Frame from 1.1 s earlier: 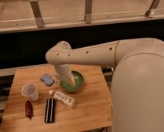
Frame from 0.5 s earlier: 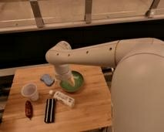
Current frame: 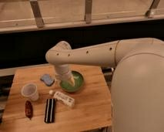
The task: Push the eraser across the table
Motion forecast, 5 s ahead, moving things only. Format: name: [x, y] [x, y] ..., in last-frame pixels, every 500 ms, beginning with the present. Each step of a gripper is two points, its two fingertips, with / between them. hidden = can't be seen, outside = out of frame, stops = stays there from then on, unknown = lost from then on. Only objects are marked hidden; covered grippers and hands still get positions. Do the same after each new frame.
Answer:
robot's right gripper: [57, 87]/[73, 85] [58, 87]/[72, 86] [63, 87]/[67, 86] [63, 90]/[64, 90] [60, 96]/[62, 96] [57, 101]/[58, 101] [56, 101]/[57, 101] [57, 105]/[58, 105] [57, 109]/[59, 109] [59, 114]/[60, 114] [54, 118]/[55, 118]

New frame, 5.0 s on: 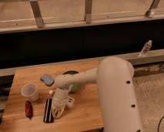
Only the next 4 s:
black striped eraser: [50, 111] [48, 110] [47, 110] [46, 110] [46, 110] [46, 110] [44, 110] [42, 108] [40, 107]
reddish-brown sausage-shaped item: [29, 110] [29, 110] [29, 110] [29, 110] [29, 110] [29, 110] [29, 110] [27, 110] [25, 110]
robot's right gripper: [54, 118]/[55, 118] [51, 118]/[53, 118] [50, 118]/[51, 118] [50, 118]/[51, 118] [50, 118]/[51, 118] [49, 118]/[50, 118] [48, 118]/[49, 117] [40, 114]/[42, 114] [30, 109]/[32, 108]

